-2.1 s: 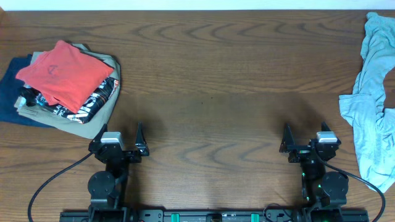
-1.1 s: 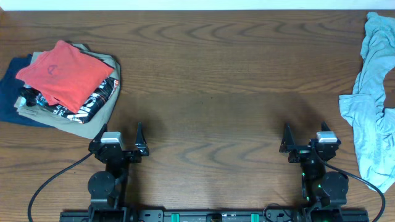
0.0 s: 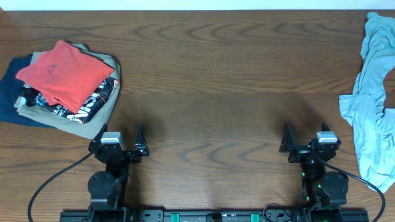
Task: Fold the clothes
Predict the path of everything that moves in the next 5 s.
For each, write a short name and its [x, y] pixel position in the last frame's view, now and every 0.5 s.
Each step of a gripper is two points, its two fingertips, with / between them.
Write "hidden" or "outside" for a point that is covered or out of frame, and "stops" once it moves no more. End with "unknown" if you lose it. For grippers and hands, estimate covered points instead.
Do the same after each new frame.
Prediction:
robot's left gripper: [106, 126]/[139, 125] [106, 126]/[139, 125] [108, 128]/[139, 126] [112, 132]/[143, 128] [110, 127]/[142, 121] [110, 122]/[142, 116] stops
robot's right gripper: [287, 124]/[321, 123] [287, 124]/[321, 123] [287, 125]/[320, 123] [287, 127]/[321, 125] [292, 113]/[326, 114] [324, 88]/[355, 97] [360, 99]/[381, 112] [367, 111]/[371, 114] [373, 103]/[373, 103] [360, 109]/[362, 111] [358, 114]/[358, 114]

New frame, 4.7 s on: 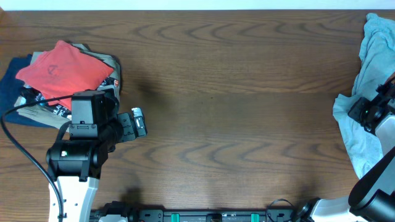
light blue t-shirt: [374, 104] [373, 105] [372, 105] [372, 105] [372, 105] [372, 105] [372, 105] [371, 105] [369, 105] [367, 106] [355, 106]
robot's right gripper: [359, 111]/[360, 112] [356, 116]/[357, 116] [357, 116]/[357, 116] [357, 111]/[365, 116] [358, 110]/[366, 115] [357, 107]/[365, 112] [358, 111]/[358, 112] [359, 107]/[359, 107] [342, 107]/[346, 110] [347, 106]/[355, 110] [350, 107]/[350, 107]

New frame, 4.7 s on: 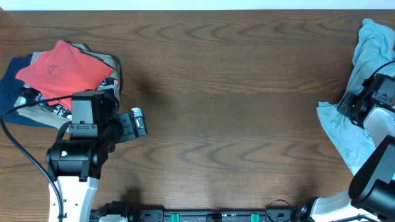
light blue t-shirt: [367, 106] [348, 105] [330, 104] [314, 104] [310, 105] [307, 106] [305, 106] [266, 117] [258, 117] stops
robot's left gripper: [110, 122]/[142, 116] [110, 122]/[142, 116] [110, 118]/[142, 112] [113, 115]/[145, 109] [156, 113]/[183, 111] [215, 122]/[240, 122] [251, 133]/[252, 132] [181, 126]/[181, 126] [169, 120]/[170, 120] stops
robot's right gripper: [349, 106]/[352, 108] [342, 103]/[342, 103] [285, 80]/[285, 80] [211, 94]/[235, 85] [287, 96]/[318, 101] [306, 107]/[338, 117] [306, 108]/[337, 118] [314, 114]/[341, 126] [315, 119]/[341, 134] [326, 118]/[339, 128] [333, 131]/[333, 131]

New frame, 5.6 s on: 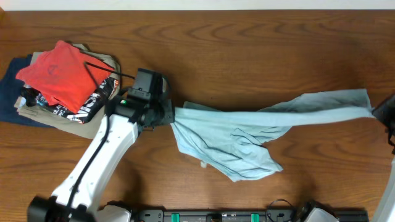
light blue t-shirt: [257, 128] [278, 84] [265, 102] [264, 104] [264, 104] [264, 104] [264, 106] [264, 110] [263, 113] stops
robot's left gripper: [167, 112]/[167, 112] [158, 61]/[162, 60] [153, 102]/[176, 97] [192, 134]/[215, 132] [222, 153]/[240, 147] [228, 152]/[239, 148] [231, 150]/[233, 150] [201, 161]/[202, 161] [167, 146]/[177, 142] [188, 153]/[205, 153] [193, 170]/[211, 160]
robot's right gripper: [392, 107]/[392, 107] [382, 9]/outside [350, 81]/[372, 102] [348, 115]/[368, 136] [348, 120]/[367, 141] [351, 122]/[366, 138] [350, 123]/[363, 138] [360, 148]/[360, 148] [353, 159]/[353, 159] stops

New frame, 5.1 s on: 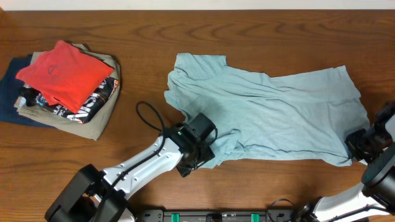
light blue t-shirt: [263, 113] [263, 113] [263, 110] [260, 105] [257, 105] [260, 102] [260, 105] [254, 66] [247, 15] [264, 42] [260, 91]
robot's left gripper: [193, 169]/[210, 158] [200, 158]/[201, 157] [185, 151]/[186, 150] [172, 132]/[173, 132] [169, 140]/[170, 140] [151, 109]/[152, 109] [144, 85]/[145, 85] [149, 35]/[150, 35] outside [148, 53]/[148, 53] [159, 106]/[160, 106]
robot's right gripper: [352, 159]/[352, 159] [352, 159]/[352, 159] [350, 158]/[350, 158] [366, 131]/[366, 131] [369, 127]/[369, 127] [388, 102]/[388, 102] outside [369, 29]/[369, 29] outside [387, 56]/[387, 56] [361, 108]/[361, 108]

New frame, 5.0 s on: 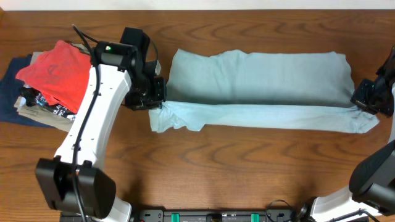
light blue t-shirt: [260, 91] [259, 81] [241, 100] [258, 74] [262, 36] [255, 25] [258, 83] [258, 107] [260, 106] [263, 101] [264, 100]
robot's left gripper: [159, 106]/[160, 106] [139, 66]/[140, 66] [95, 67]/[96, 68] [150, 12]/[151, 12] outside [155, 39]/[156, 39] [167, 121]/[168, 121] [162, 147]/[163, 147] [172, 124]/[172, 124] [180, 91]/[181, 91] [177, 89]/[191, 86]
robot's right gripper: [361, 108]/[361, 108] outside outside outside outside outside [358, 99]/[358, 99] [345, 149]/[345, 149] [360, 143]/[360, 143] [365, 134]/[365, 134] [372, 108]/[384, 120]

